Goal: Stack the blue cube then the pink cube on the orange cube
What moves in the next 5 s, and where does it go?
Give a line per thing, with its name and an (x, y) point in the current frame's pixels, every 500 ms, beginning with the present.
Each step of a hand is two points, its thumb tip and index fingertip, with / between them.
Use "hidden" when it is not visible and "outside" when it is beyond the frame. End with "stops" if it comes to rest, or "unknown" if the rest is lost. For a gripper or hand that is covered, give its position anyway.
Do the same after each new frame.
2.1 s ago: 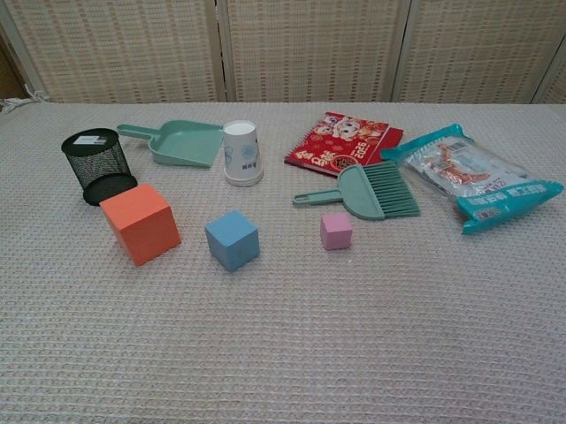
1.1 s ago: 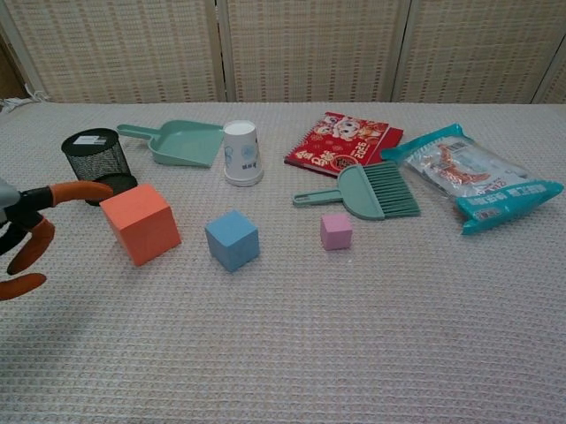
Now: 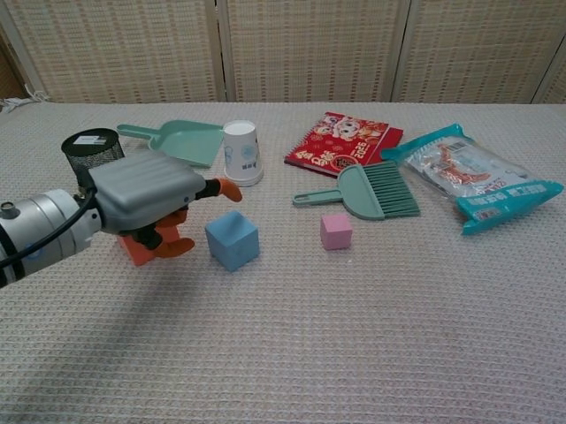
blue cube: (233, 239) (233, 240) (236, 242) (238, 230) (186, 204) (140, 186) (138, 177) (131, 182) (133, 188) stops
robot hand with orange fingertips: (193, 243)/(240, 199) (206, 250)/(248, 213) (219, 250)/(252, 220) (222, 238)/(254, 208) (169, 210)/(203, 179) (121, 191)/(158, 163) (117, 181)/(156, 154) (110, 186)/(148, 159) (113, 192)/(151, 166) (112, 196)/(149, 170) (111, 196)/(156, 164)

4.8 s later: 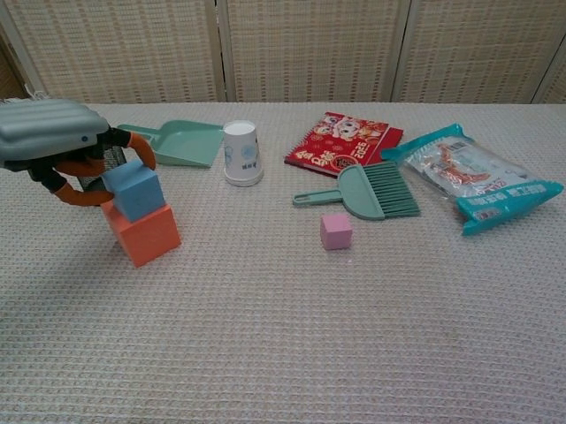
pink cube: (336, 231) (336, 231) (336, 231) (336, 231) (336, 231) (336, 231) (336, 231) (336, 231) (336, 232) (339, 227) (315, 196)
robot hand with orange fingertips: (112, 195)/(152, 169) (110, 198)/(163, 157) (98, 210)/(158, 149) (130, 236)/(187, 160) (219, 266)/(260, 197) (270, 251)/(292, 197) (300, 245)/(313, 203) (322, 248)/(331, 211) (332, 247)/(335, 215) (337, 239)/(338, 210) (311, 207)/(315, 177)

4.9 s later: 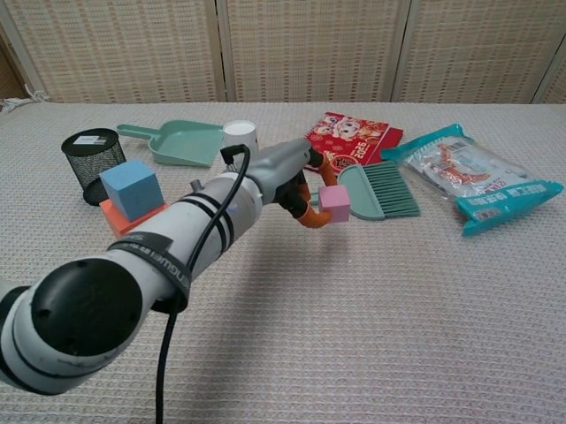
pink cube: (333, 204) (242, 163) (165, 141) (136, 142) (123, 149) (127, 154) (124, 157) stops
robot hand with orange fingertips: (330, 216)/(333, 185) (236, 174)/(243, 143) (159, 151)/(167, 120) (131, 152)/(136, 122) (119, 159)/(123, 129) (121, 164)/(127, 134) (119, 167)/(124, 136) (117, 172)/(124, 138) (108, 174)/(125, 126) (96, 174)/(116, 115) outside

